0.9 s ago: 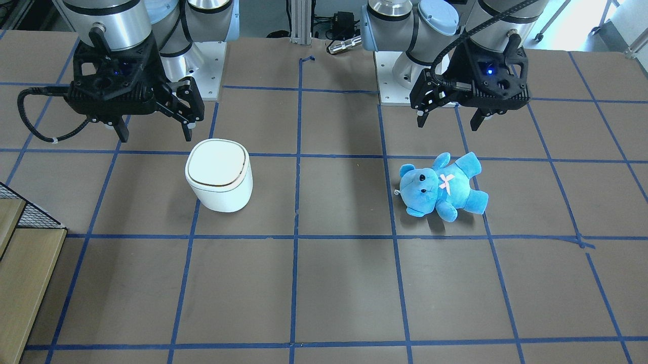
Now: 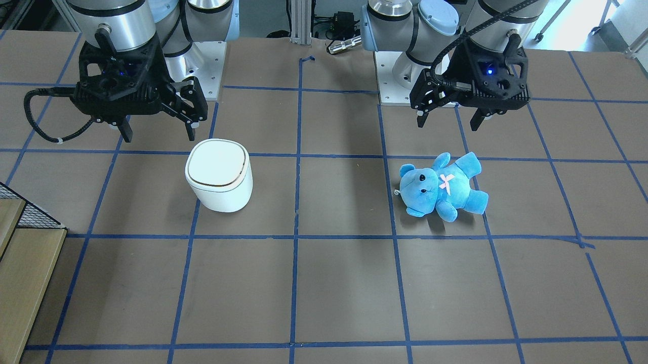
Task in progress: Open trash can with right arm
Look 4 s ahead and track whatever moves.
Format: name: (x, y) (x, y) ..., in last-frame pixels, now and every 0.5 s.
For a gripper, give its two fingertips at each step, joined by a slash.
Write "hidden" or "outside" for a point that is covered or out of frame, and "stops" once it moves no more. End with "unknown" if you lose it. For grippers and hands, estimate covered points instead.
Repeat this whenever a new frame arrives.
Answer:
robot's right gripper: (189, 137)/(132, 137) (190, 137)/(132, 138) (195, 141)/(141, 140) (202, 159)/(188, 157) (207, 165)/(205, 165) (212, 169)/(209, 168) (224, 170)/(192, 168) (215, 143)/(163, 140) (211, 136)/(158, 133)

